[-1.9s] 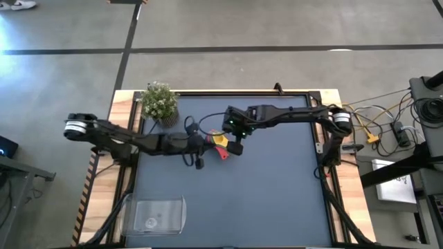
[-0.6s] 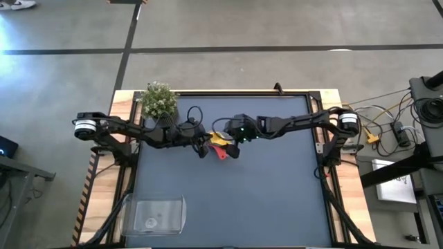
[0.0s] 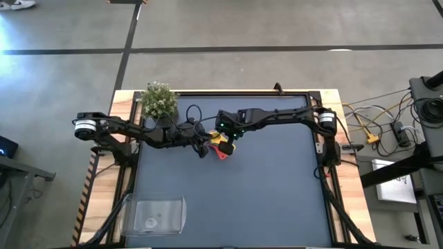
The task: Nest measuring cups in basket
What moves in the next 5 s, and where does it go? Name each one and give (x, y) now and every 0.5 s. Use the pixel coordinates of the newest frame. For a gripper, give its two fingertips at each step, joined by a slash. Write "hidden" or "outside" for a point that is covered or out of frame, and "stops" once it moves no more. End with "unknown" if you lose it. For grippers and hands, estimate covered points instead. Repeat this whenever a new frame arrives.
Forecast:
robot's left gripper: (212, 137)/(212, 137) (212, 135)/(212, 135) (210, 154)/(210, 154) (221, 160)/(221, 160) (224, 155)/(224, 155) (226, 151)/(226, 151) (226, 150)/(226, 150) (215, 147)/(215, 147) (201, 148)/(201, 148) stops
robot's right gripper: (221, 146)/(227, 133) (218, 142)/(224, 128) (231, 131)/(238, 118) (234, 134)/(242, 122) (232, 140)/(239, 127) (231, 141)/(238, 128) (232, 140)/(238, 127) (230, 144)/(234, 130) (225, 145)/(230, 131) stops

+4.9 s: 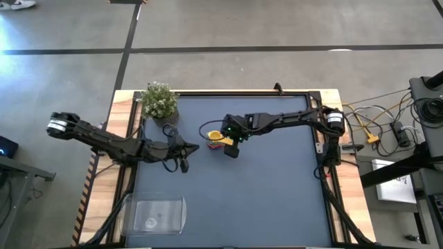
yellow measuring cup: (219, 138) (219, 138) (219, 138) (219, 138) (219, 138) (219, 138) (218, 138) (213, 146) (205, 160) (201, 165) (204, 146)
red measuring cup: (219, 142) (219, 142) (219, 142) (219, 142) (219, 142) (219, 142) (218, 142) (214, 151) (206, 165) (201, 169) (205, 150)
blue measuring cup: (219, 140) (219, 140) (219, 140) (219, 140) (219, 140) (219, 140) (219, 140) hidden hidden (201, 167) hidden
purple measuring cup: (218, 145) (218, 145) (218, 145) (218, 145) (218, 145) (218, 145) (218, 145) (213, 153) (205, 167) (201, 172) (204, 153)
robot's left gripper: (199, 146)/(199, 146) (199, 146)/(199, 146) (199, 146)/(199, 146) (199, 146)/(199, 146) (199, 146)/(199, 146) (199, 146)/(199, 146) (198, 145)/(198, 145) (188, 142)/(188, 142) (183, 138)/(183, 138) (185, 141)/(185, 141) (189, 146)/(189, 146)
robot's right gripper: (225, 148)/(229, 134) (226, 149)/(230, 136) (227, 146)/(230, 136) (229, 145)/(230, 138) (230, 145)/(231, 141) (227, 146)/(229, 137) (227, 144)/(227, 138) (224, 149)/(224, 144) (214, 169)/(213, 163) (213, 168)/(212, 162) (214, 153)/(214, 148)

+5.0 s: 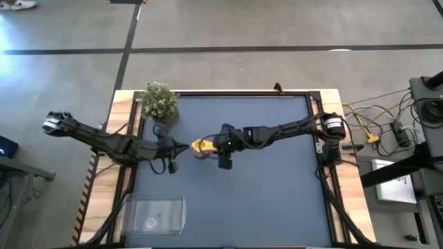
yellow measuring cup: (204, 146) (210, 144) (213, 145) (215, 146) (216, 146) (216, 146) (215, 144) stops
red measuring cup: (205, 150) (211, 148) (214, 149) (215, 149) hidden hidden hidden hidden hidden hidden hidden
purple measuring cup: (204, 153) (211, 150) (214, 151) (216, 151) hidden hidden hidden hidden hidden hidden hidden
robot's left gripper: (189, 146)/(189, 146) (200, 153)/(200, 153) (204, 157)/(205, 160) (205, 157)/(206, 163) (208, 164)/(209, 167) (208, 156)/(208, 156) (206, 149)/(206, 149) (203, 141)/(203, 141) (207, 143)/(207, 143) (218, 144)/(223, 149) (214, 142)/(224, 151)
robot's right gripper: (214, 153)/(214, 148) (218, 148)/(220, 144) (219, 155)/(222, 145) (226, 155)/(228, 142) (236, 137)/(236, 137) (234, 142)/(234, 142) (224, 150)/(224, 150) (221, 151)/(221, 151) (234, 139)/(234, 139) (253, 129)/(253, 129) (256, 139)/(256, 139)

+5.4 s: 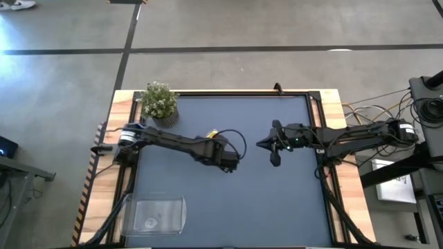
yellow measuring cup: (214, 142) (215, 143) hidden hidden (218, 166) (219, 168) (220, 170) (220, 169) hidden hidden hidden
robot's left gripper: (208, 148)/(222, 157) (209, 149)/(223, 156) (208, 149)/(222, 155) (209, 141)/(223, 150) (217, 161)/(221, 174) (222, 173)/(222, 184) (221, 172)/(219, 181) (220, 171)/(219, 176) (219, 173)/(219, 175) (223, 177)/(223, 177) (219, 164)/(219, 164)

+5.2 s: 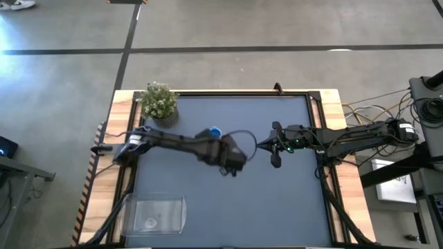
robot's left gripper: (217, 150)/(217, 150) (216, 139)/(216, 139) (218, 139)/(218, 139) (215, 134)/(219, 139) (206, 130)/(210, 139) (200, 134)/(204, 143) (198, 130)/(201, 142) (196, 127)/(199, 138) (199, 138)/(202, 146) (215, 143)/(217, 152) (210, 144)/(218, 150)

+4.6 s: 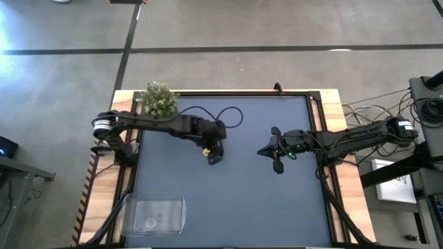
robot's left gripper: (217, 143)/(220, 151) (209, 144)/(219, 150) (205, 143)/(217, 151) (211, 147)/(224, 154) (210, 147)/(224, 152) (210, 150)/(223, 155) (216, 145)/(228, 150) (213, 144)/(223, 148) (213, 145)/(217, 147) (209, 144)/(212, 147) (204, 147)/(207, 150)

